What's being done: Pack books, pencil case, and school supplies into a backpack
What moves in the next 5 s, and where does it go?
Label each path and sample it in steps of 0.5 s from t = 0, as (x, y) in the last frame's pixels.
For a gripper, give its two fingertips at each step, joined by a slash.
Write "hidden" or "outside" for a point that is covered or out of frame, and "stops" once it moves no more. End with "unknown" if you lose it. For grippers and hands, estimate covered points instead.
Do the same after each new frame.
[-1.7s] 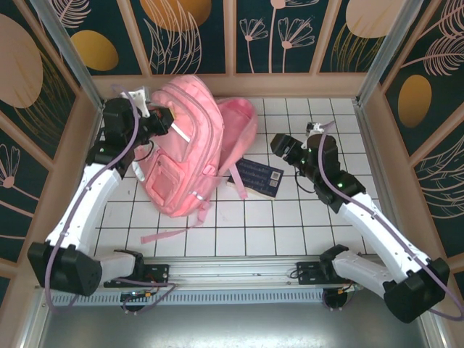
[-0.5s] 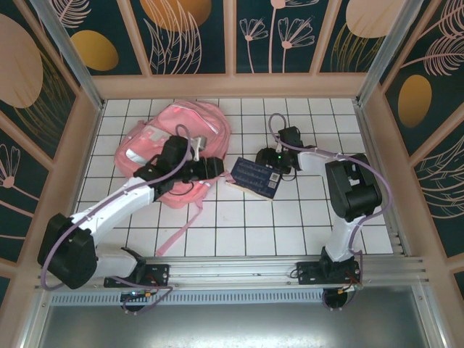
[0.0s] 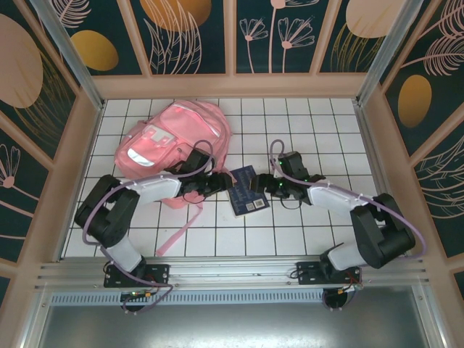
dark blue book: (246, 191) (246, 191) (242, 192) (239, 193) (240, 194) (240, 195) (242, 192) (246, 168) (239, 170) (239, 180) (236, 180)
left gripper: (236, 181)/(233, 185) (238, 181)/(234, 188) (238, 183)/(234, 190) (237, 184)/(233, 190) (237, 185)/(234, 190) (238, 185)/(235, 190) (238, 185)/(235, 190) (237, 170)/(236, 173) (233, 169)/(224, 157) (220, 182)/(218, 170) (227, 184)/(224, 176)
right gripper: (251, 183)/(252, 189) (249, 181)/(256, 189) (247, 183)/(257, 191) (245, 187)/(255, 194) (244, 189)/(254, 195) (243, 191)/(253, 197) (247, 192)/(250, 195) (248, 169)/(249, 173) (243, 175)/(244, 176) (245, 185)/(246, 183) (243, 185)/(244, 183)

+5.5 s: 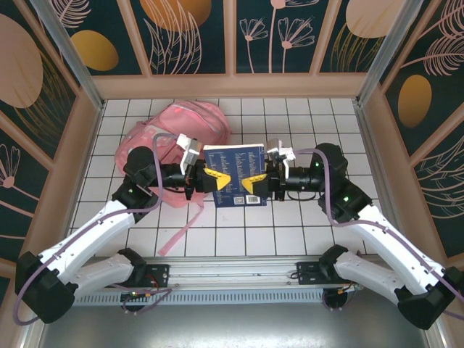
pink backpack: (175, 153) (175, 153) (175, 153) (175, 153) (175, 153) (175, 153) (175, 153) (175, 153) (191, 150) (210, 147) (241, 158)
dark blue book: (236, 175) (225, 141) (219, 129) (219, 127) (234, 130) (273, 137) (291, 140) (297, 141) (306, 138) (317, 135) (323, 119)
left gripper: (231, 178)/(229, 176) (220, 146)/(219, 147) (212, 132)/(212, 134) (213, 130)/(212, 132) (210, 123)/(209, 126) (204, 105)/(201, 110) (207, 103)/(203, 109) (207, 108)/(204, 111) (221, 111)/(220, 114) (239, 114)/(239, 117) (223, 112)/(222, 115)
right gripper: (241, 181)/(244, 181) (255, 162)/(266, 150) (245, 142)/(255, 139) (233, 136)/(238, 136) (242, 137)/(243, 139) (273, 144)/(274, 146) (289, 147)/(290, 149) (293, 148)/(295, 150) (301, 145)/(302, 148) (310, 142)/(311, 144) (318, 128)/(320, 131)

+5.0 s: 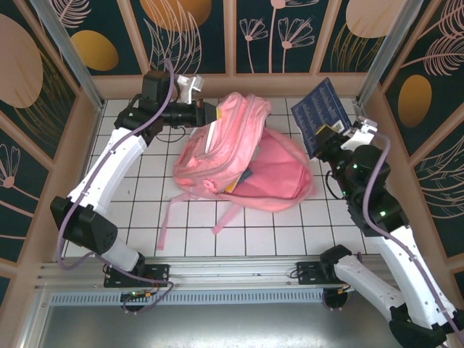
pink backpack: (241, 158) (239, 157) (239, 157) (239, 157) (238, 156) (238, 155) (238, 156) (237, 162) (231, 163) (223, 156) (223, 155)
dark blue book: (323, 119) (298, 152) (267, 170) hidden hidden hidden hidden hidden hidden hidden hidden
left gripper: (223, 112)/(222, 115) (233, 111)/(232, 114) (234, 112)/(233, 115) (235, 112)/(234, 115) (234, 112)/(233, 115) (233, 112)/(233, 115) (230, 115)/(230, 118) (245, 136)/(245, 139) (251, 149)/(250, 152) (243, 141)/(242, 147) (239, 130)/(237, 136)
right gripper: (318, 128)/(320, 131) (302, 154)/(303, 157) (271, 168)/(273, 171) (251, 154)/(252, 157) (243, 146)/(244, 150) (256, 147)/(258, 153) (282, 156)/(283, 162) (293, 165)/(293, 171) (294, 171)/(294, 176) (273, 174)/(274, 178) (241, 194)/(243, 198)

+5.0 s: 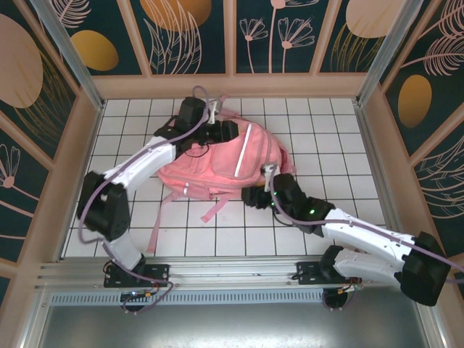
pink backpack: (223, 155) (224, 155) (224, 155) (225, 156) (224, 159) (220, 166) (218, 170) (223, 165) (216, 164) stops
left gripper: (239, 130)/(237, 136) (215, 159)/(215, 165) (221, 147)/(220, 152) (242, 149)/(240, 155) (241, 155)/(239, 160) (209, 167)/(209, 172) (184, 172)/(186, 177) (188, 149)/(190, 154) (200, 115)/(200, 121) (215, 143)/(215, 149) (212, 147)/(212, 153)
right gripper: (241, 194)/(243, 198) (239, 199)/(241, 204) (254, 188)/(255, 193) (270, 181)/(271, 187) (277, 173)/(278, 178) (270, 161)/(270, 167) (263, 155)/(264, 161) (261, 171)/(262, 176) (242, 186)/(243, 191) (257, 178)/(258, 183) (257, 178)/(258, 182)

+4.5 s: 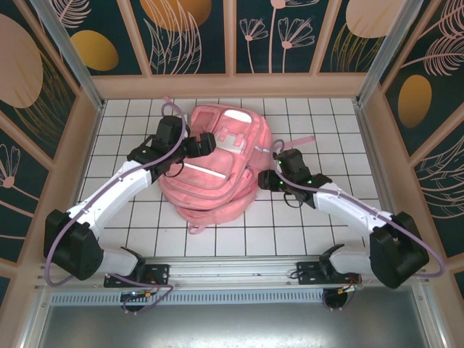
left gripper: (215, 143)/(215, 149) (212, 147)/(212, 153) (209, 151)/(209, 157) (207, 151)/(207, 158) (207, 149)/(207, 156) (205, 151)/(202, 159) (193, 165)/(177, 180) (190, 170)/(179, 180) (188, 166)/(181, 173) (187, 162)/(182, 166) (186, 159)/(183, 162)
right gripper: (257, 178)/(258, 183) (257, 178)/(258, 182) (257, 178)/(258, 182) (257, 179)/(257, 184) (255, 182)/(256, 186) (250, 188)/(251, 191) (244, 193)/(245, 197) (245, 195)/(245, 198) (247, 192)/(247, 196) (249, 190)/(249, 193) (250, 189)/(250, 191)

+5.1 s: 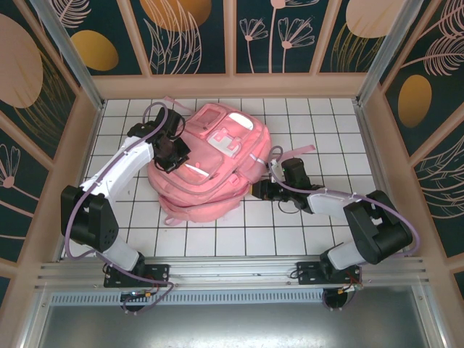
left gripper: (186, 159)/(183, 162) (186, 147)/(184, 150) (188, 144)/(186, 147) (188, 144)/(186, 147) (188, 144)/(186, 146) stops
right gripper: (249, 189)/(249, 191) (247, 189)/(247, 192) (236, 195)/(236, 198) (239, 187)/(241, 192) (227, 190)/(231, 197) (220, 194)/(223, 199) (227, 194)/(229, 197) (222, 199)/(224, 202) (218, 198)/(220, 203) (224, 192)/(228, 198) (232, 191)/(236, 198)

